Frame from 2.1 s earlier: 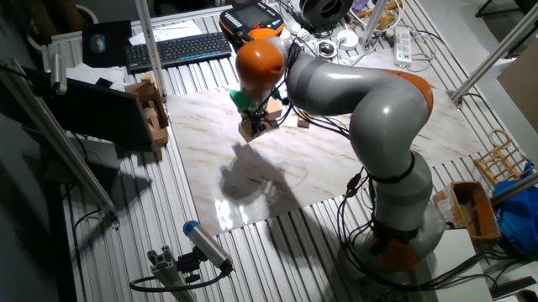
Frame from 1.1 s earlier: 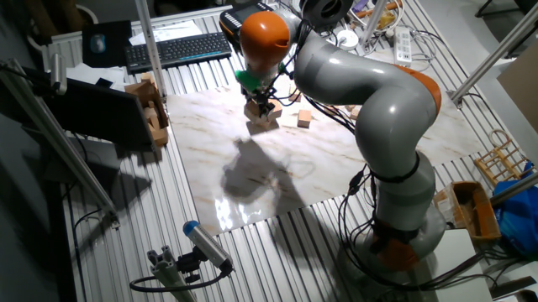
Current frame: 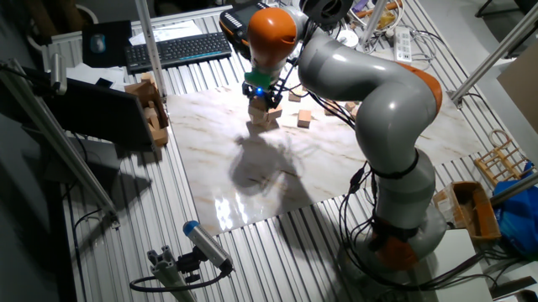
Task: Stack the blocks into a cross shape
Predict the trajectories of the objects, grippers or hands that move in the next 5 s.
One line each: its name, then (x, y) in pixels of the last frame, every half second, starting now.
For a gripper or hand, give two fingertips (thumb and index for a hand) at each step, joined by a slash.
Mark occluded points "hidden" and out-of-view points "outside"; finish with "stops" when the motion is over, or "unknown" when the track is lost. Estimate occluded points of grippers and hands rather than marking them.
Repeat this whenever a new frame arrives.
large wooden cube: (258, 107) (259, 108) (259, 109) (259, 109) (260, 109) (260, 108) (263, 107) (265, 106) (267, 103) stops
gripper: (253, 102)/(267, 109) (252, 103)/(267, 108) (252, 103)/(267, 106) (251, 104)/(267, 105) (251, 105)/(266, 103) (251, 106)/(266, 103) (255, 106)/(269, 102) (256, 104)/(271, 101) stops

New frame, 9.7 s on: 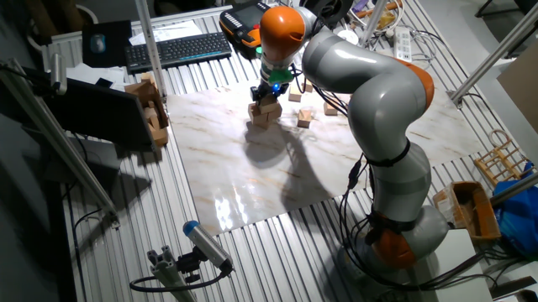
human hand: outside outside outside outside outside outside outside outside outside (179, 14)/(186, 12) (186, 23)/(193, 22)
gripper: (259, 103)/(273, 100) (259, 103)/(273, 100) (259, 103)/(273, 100) (258, 103)/(275, 100) (258, 103)/(275, 100) (257, 99)/(279, 95) (267, 92)/(281, 90) (278, 92)/(283, 92) (294, 97)/(294, 97) (301, 102)/(301, 102) (303, 106)/(303, 106)

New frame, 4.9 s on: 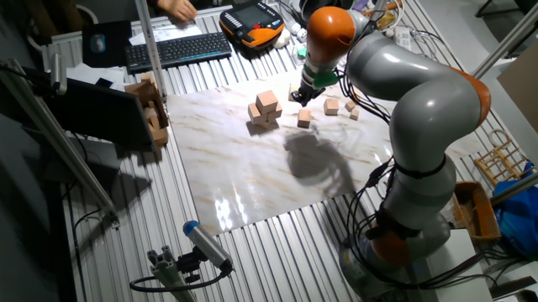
human hand: (185, 20)/(192, 19) (190, 33)/(197, 34) (193, 42)/(202, 43) stops

